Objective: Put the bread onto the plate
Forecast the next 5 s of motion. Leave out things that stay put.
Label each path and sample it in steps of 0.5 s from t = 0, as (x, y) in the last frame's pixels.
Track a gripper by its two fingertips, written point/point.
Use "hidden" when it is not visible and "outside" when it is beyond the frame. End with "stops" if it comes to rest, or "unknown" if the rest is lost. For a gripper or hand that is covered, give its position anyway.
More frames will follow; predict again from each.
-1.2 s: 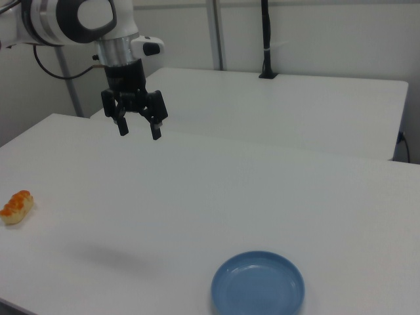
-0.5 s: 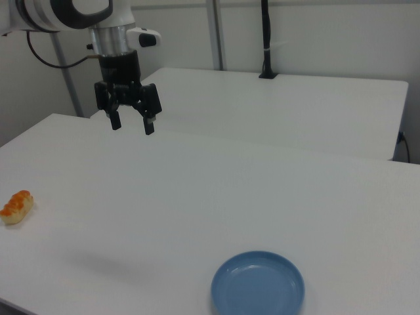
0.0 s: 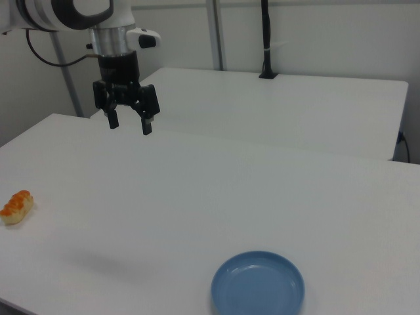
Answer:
golden bread loaf: (16, 207) (16, 207) (16, 207) (16, 207) (16, 207) (16, 207) (16, 207) (15, 208) (11, 208) (22, 200) (63, 173)
gripper: (147, 133)/(116, 128) (146, 133)/(115, 128) (143, 132)/(112, 127) (142, 131)/(111, 125) (102, 130)/(70, 126) (57, 159)/(26, 159) (39, 190)/(10, 194) (25, 206)/outside (12, 214)/(1, 215) (12, 213)/(4, 214) (32, 188)/(24, 188)

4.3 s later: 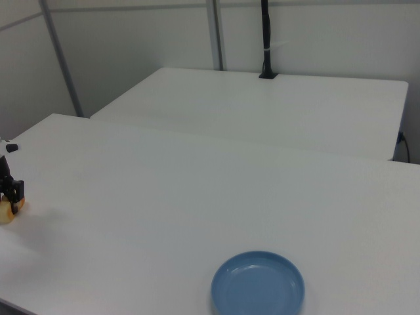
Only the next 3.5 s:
golden bread loaf: (9, 208) (51, 181) (97, 162) (184, 200) (228, 230) (243, 255) (257, 279) (258, 280)
gripper: (12, 214)/(4, 215) (19, 203)/(11, 204) (106, 166)/(96, 166) (201, 202)/(188, 201) (252, 257)/(237, 255) (265, 289)/(246, 287) (280, 264)/(240, 260) (225, 161)/(194, 157)

